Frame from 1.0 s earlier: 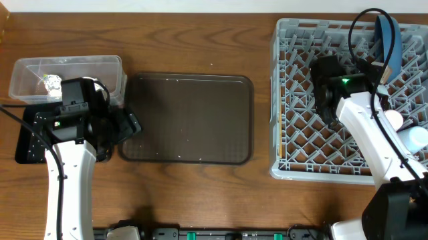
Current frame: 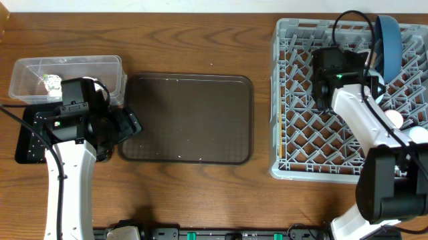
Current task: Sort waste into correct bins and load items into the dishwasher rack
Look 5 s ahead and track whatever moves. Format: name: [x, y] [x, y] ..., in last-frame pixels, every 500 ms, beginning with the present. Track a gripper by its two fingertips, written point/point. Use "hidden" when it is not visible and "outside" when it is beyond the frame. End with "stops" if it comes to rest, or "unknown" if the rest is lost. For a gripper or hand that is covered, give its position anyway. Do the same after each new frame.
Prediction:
grey dishwasher rack: [352, 100] [352, 99] [351, 98] [347, 96] [347, 96] [348, 96] [356, 99] [358, 100] [360, 100] [367, 99] [367, 99]
dark blue plate: [388, 49] [388, 48] [389, 47] [385, 48] [385, 48] [385, 48] [386, 48] [370, 55] [373, 55] [387, 54] [387, 54]
light blue bowl: [372, 85] [355, 87] [344, 96] hidden [327, 104] [330, 104] [348, 107] [352, 107] [354, 107] [370, 107] hidden
pink cup: [386, 124] [386, 124] [383, 123] [373, 124] [373, 124] [376, 124] [394, 121] [397, 120] [399, 120] [413, 119] [413, 119]
light blue cup: [410, 141] [410, 140] [408, 140] [397, 142] [397, 142] [400, 141] [416, 136] [419, 135] [420, 136] [426, 139] [426, 139]
wooden chopsticks: [280, 123] [280, 122] [278, 118] [270, 111] [270, 111] [273, 113] [291, 124] [295, 125] [295, 125] hidden hidden
robot's left gripper: [114, 138]/[139, 123] [114, 138]/[139, 122] [114, 138]/[139, 122] [114, 138]/[139, 123] [114, 138]/[139, 123] [114, 138]/[139, 123] [114, 138]/[139, 123] [114, 138]/[139, 123] [114, 138]/[139, 123] [114, 138]/[139, 123] [124, 130]/[156, 118]
robot's right gripper: [383, 90]/[383, 90] [364, 91]/[364, 91] [339, 115]/[353, 112] [315, 115]/[344, 114] [284, 99]/[295, 97] [252, 121]/[254, 121] [282, 105]/[287, 105] [281, 94]/[286, 94] [284, 84]/[286, 84] [286, 84]/[300, 84] [295, 87]/[330, 84]

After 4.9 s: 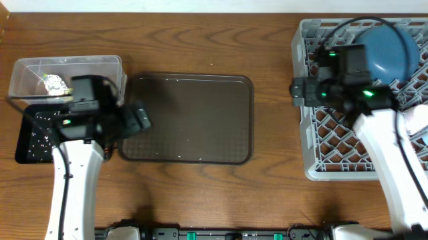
robot's left gripper: [119, 131]/[150, 116] [128, 142]/[163, 139] [120, 142]/[157, 138] [109, 175]/[147, 172] [111, 183]/[148, 180] [111, 183]/[148, 180] [111, 183]/[148, 180] [111, 183]/[148, 180] [111, 183]/[148, 180] [110, 183]/[147, 179] [114, 147]/[147, 141]
robot's right gripper: [292, 89]/[326, 86] [324, 113]/[358, 121] [331, 131]/[367, 137] [334, 158]/[376, 160] [327, 170]/[367, 174] [318, 163]/[358, 159] [311, 135]/[350, 127] [305, 140]/[342, 133] stops

